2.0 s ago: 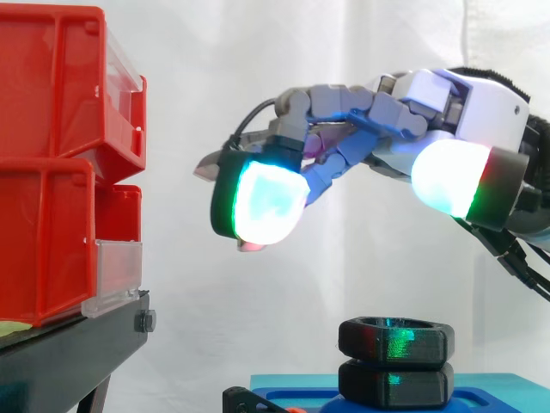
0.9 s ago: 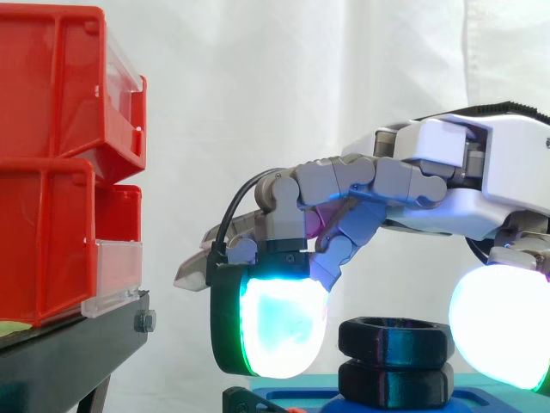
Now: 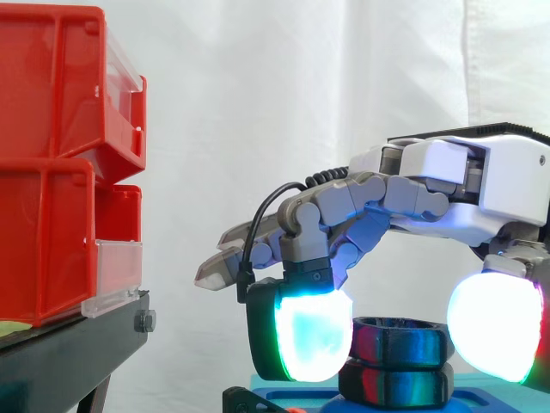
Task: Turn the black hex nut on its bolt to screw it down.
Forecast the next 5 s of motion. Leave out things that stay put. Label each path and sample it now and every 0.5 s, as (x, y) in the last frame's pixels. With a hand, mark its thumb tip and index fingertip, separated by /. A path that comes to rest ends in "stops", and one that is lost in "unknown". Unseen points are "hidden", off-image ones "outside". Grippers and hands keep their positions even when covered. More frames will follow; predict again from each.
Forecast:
five-fingered robot hand: (473, 354)/(320, 372) (465, 329)/(319, 356) (463, 317)/(321, 348) (463, 313)/(325, 343) (468, 307)/(333, 335) (472, 286)/(331, 323) (468, 258)/(308, 307) (469, 271)/(303, 321) (476, 313)/(310, 353) (482, 355)/(317, 385) (482, 369)/(324, 388)

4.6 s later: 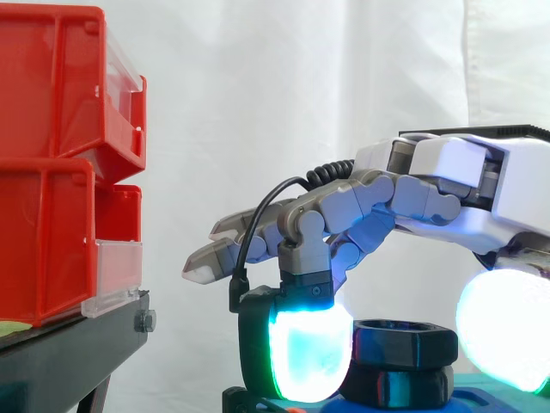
five-fingered robot hand: (483, 363)/(318, 391) (482, 370)/(325, 387) (482, 378)/(333, 383) (477, 385)/(339, 378) (458, 388)/(339, 369) (438, 392)/(339, 361) (436, 395)/(335, 367) (434, 399)/(331, 373) (437, 401)/(333, 379) (453, 399)/(333, 381) (474, 391)/(329, 373)

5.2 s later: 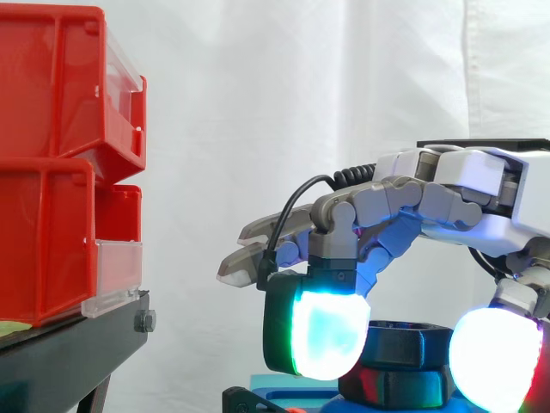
five-fingered robot hand: (474, 391)/(331, 371) (518, 366)/(356, 374) (504, 384)/(352, 367) (493, 398)/(348, 359) (490, 398)/(341, 363) (482, 403)/(335, 370) (472, 397)/(329, 360) (469, 395)/(326, 357) (466, 393)/(323, 355) (468, 389)/(320, 350) (479, 380)/(318, 342)

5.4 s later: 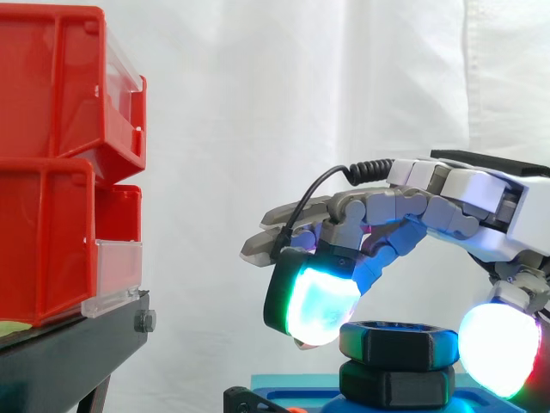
five-fingered robot hand: (481, 377)/(320, 337) (478, 357)/(298, 304) (474, 358)/(282, 291) (473, 406)/(292, 353) (504, 394)/(345, 395) (495, 389)/(353, 400) (480, 384)/(344, 387) (455, 406)/(339, 379) (450, 404)/(336, 376) (444, 402)/(333, 373) (462, 328)/(342, 314)

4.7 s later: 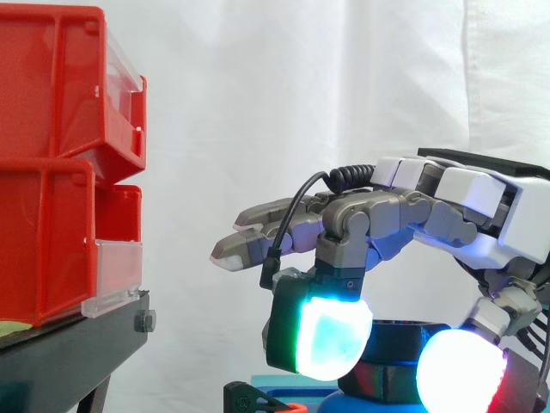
five-fingered robot hand: (442, 401)/(332, 372) (476, 279)/(349, 276) (510, 157)/(366, 180) (535, 118)/(419, 145) (547, 203)/(526, 202) (548, 167)/(540, 180) (548, 164)/(541, 177) stops

